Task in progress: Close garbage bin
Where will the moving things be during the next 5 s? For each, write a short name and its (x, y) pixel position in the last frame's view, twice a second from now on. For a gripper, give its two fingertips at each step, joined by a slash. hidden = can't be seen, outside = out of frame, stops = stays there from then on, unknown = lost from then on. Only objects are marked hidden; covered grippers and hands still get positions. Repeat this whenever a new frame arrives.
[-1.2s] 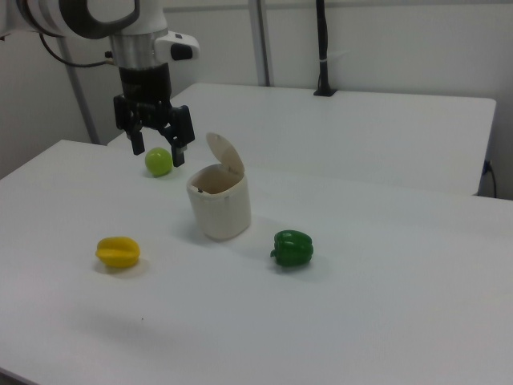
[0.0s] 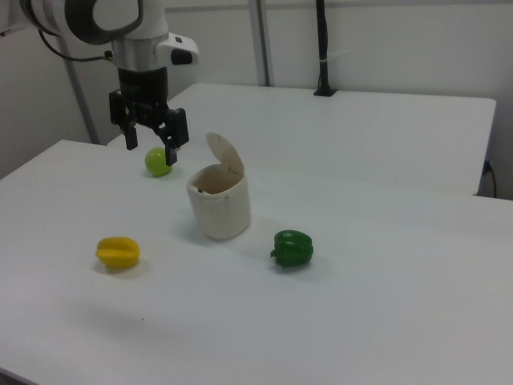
gripper: (171, 163)/(135, 149) (167, 163)/(145, 154) (168, 157)/(159, 154) (179, 154)/(177, 153) (191, 151)/(190, 151) (200, 151)/(200, 150) (218, 150)/(218, 150) (248, 142)/(247, 142) (254, 135)/(253, 134) (242, 120)/(242, 120) (227, 125)/(226, 125)

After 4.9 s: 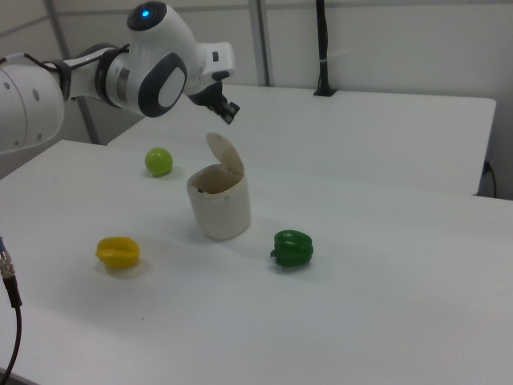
gripper: (230, 120)/(230, 120) (227, 136)/(227, 135) (216, 162)/(215, 162) (214, 175)/(213, 175) (211, 182)/(211, 182) (211, 183)/(211, 183) (213, 182)/(212, 182) (218, 180)/(218, 180) (194, 178)/(194, 178) (173, 173)/(170, 172) (163, 183)/(146, 176)

